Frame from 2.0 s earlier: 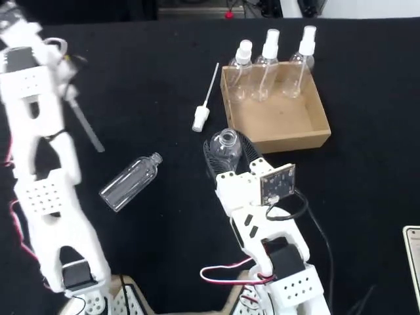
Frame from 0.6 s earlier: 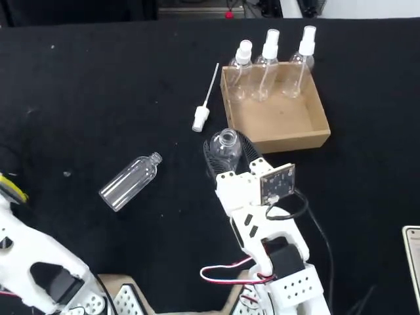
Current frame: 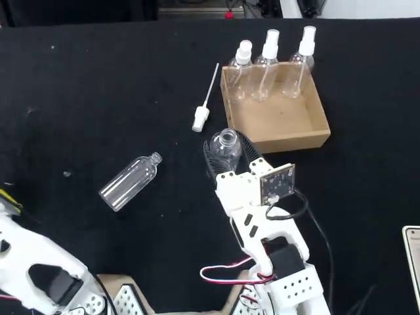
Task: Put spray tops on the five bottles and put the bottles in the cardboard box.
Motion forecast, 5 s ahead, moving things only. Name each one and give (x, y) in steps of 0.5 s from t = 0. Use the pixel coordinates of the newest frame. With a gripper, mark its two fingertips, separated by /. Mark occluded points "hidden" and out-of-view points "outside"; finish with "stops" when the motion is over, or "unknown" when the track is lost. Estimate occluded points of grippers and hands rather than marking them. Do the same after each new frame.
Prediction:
white spray top: hidden hidden hidden hidden (131, 108) (164, 105) (205, 100) (223, 106) (226, 119) (230, 132) (245, 132)
clear plastic bottle: (225, 151) (225, 151) (225, 151) (225, 151) (225, 152) (225, 152) (226, 152) (226, 153) (226, 153) (227, 153) (239, 147)
left gripper: outside outside outside outside (126, 98)/(152, 102) (158, 93)/(184, 99) (198, 86)/(225, 94) (212, 86)/(239, 96) (209, 92)/(237, 102) (207, 98)/(235, 109) (178, 112)/(206, 119)
right gripper: (206, 141)/(236, 131) (206, 141)/(236, 131) (206, 141)/(236, 131) (206, 141)/(236, 131) (206, 142)/(236, 132) (206, 142)/(236, 132) (206, 142)/(236, 132) (206, 143)/(236, 132) (206, 143)/(237, 132) (207, 143)/(237, 132) (220, 135)/(252, 128)

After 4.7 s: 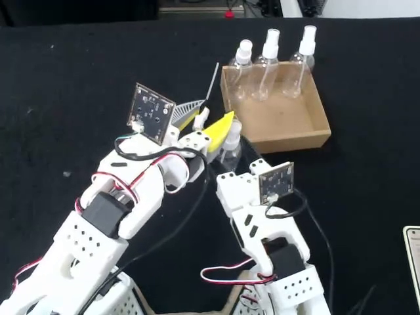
white spray top: (231, 137) (254, 129) (277, 121) (287, 109) (278, 93) (269, 76) (263, 77) (258, 82) (257, 83) (251, 83) (250, 82)
clear plastic bottle: (227, 154) (248, 143) (268, 132) (277, 121) (271, 109) (264, 96) (258, 98) (253, 103) (252, 104) (248, 104) (246, 103)
left gripper: (205, 100)/(234, 112) (159, 119)/(187, 124) (114, 138)/(140, 136) (87, 150)/(113, 144) (88, 153)/(114, 147) (90, 156)/(115, 150) (94, 156)/(119, 151) (99, 156)/(123, 152) stops
right gripper: (207, 143)/(237, 133) (228, 130)/(263, 125) (250, 117)/(288, 117) (261, 104)/(300, 108) (255, 93)/(289, 95) (249, 81)/(279, 83) (244, 82)/(273, 83) (239, 87)/(268, 87) (238, 88)/(267, 88) (233, 90)/(262, 87) (232, 88)/(260, 86)

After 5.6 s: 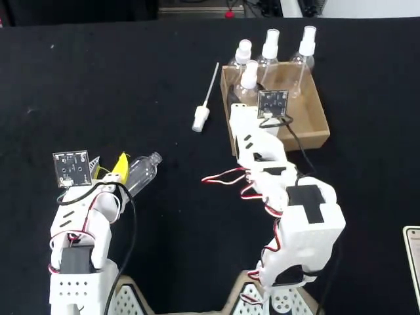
left gripper: (100, 156)/(124, 152) (100, 156)/(124, 152) (100, 156)/(124, 152) (100, 156)/(124, 152) (100, 156)/(124, 152) (100, 156)/(124, 152) (100, 156)/(124, 152) (100, 156)/(124, 152) (100, 156)/(124, 152) (100, 156)/(124, 152) (79, 157)/(104, 150)
right gripper: (232, 85)/(260, 83) (235, 84)/(264, 82) (232, 85)/(261, 83) (228, 89)/(256, 85) (228, 89)/(258, 86) (228, 91)/(264, 88) (228, 91)/(264, 88) (231, 89)/(268, 85) (234, 98)/(273, 95) (235, 123)/(276, 119) (194, 145)/(232, 133)

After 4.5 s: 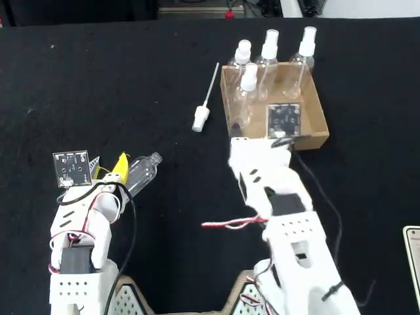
clear plastic bottle: (131, 182) (131, 182) (131, 182) (132, 183) (138, 189) (150, 201) (151, 201) (148, 199) (148, 199) (147, 196) (150, 192)
left gripper: (100, 156)/(124, 152) (79, 157)/(104, 150) (82, 160)/(107, 154) (89, 167)/(114, 163) (92, 170)/(115, 168) (86, 169)/(110, 165) (87, 169)/(111, 166) (107, 169)/(131, 170) (108, 169)/(131, 171) (115, 170)/(138, 173) (113, 170)/(136, 172)
right gripper: (235, 123)/(276, 119) (194, 145)/(232, 133) (193, 164)/(227, 148) (191, 170)/(223, 154) (183, 177)/(213, 158) (162, 195)/(188, 171) (159, 199)/(185, 175) (176, 189)/(203, 167) (174, 214)/(189, 192) (160, 199)/(178, 181) (162, 188)/(186, 171)

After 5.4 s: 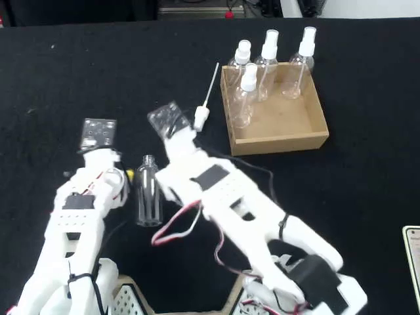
clear plastic bottle: (149, 193) (145, 193) (141, 193) (141, 193) (156, 186) (180, 184) (184, 188) (186, 191) (188, 194) (190, 197) (192, 199)
left gripper: (107, 169)/(131, 171) (86, 167)/(109, 164) (69, 165)/(92, 157) stops
right gripper: (165, 185)/(190, 169) (144, 188)/(174, 178) (128, 190)/(161, 186) (129, 193)/(154, 190) (144, 188)/(169, 182) (169, 189)/(191, 176) (173, 194)/(192, 178) (174, 196)/(193, 180) (175, 199)/(195, 181) (176, 200)/(196, 183) (177, 202)/(197, 184)

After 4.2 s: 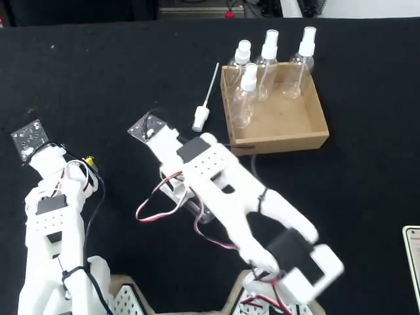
clear plastic bottle: (189, 195) (191, 198) (193, 200) (194, 201) (195, 202) (194, 200) (187, 185) (224, 152) (263, 150) (300, 156) (308, 159)
left gripper: (68, 165)/(91, 157) (68, 165)/(91, 157) (68, 165)/(91, 157) (68, 165)/(91, 157) (68, 165)/(91, 157) (68, 165)/(91, 157) (68, 165)/(91, 157) (74, 164)/(97, 157) (119, 158)/(142, 159) (173, 152)/(195, 160) (193, 141)/(216, 151)
right gripper: (176, 199)/(196, 182) (177, 201)/(197, 183) (178, 203)/(198, 185) (178, 203)/(198, 185) (182, 207)/(202, 190) (183, 207)/(202, 191) (176, 191)/(197, 176) (209, 156)/(238, 145) (247, 151)/(278, 146) (284, 155)/(315, 157) (292, 155)/(323, 159)

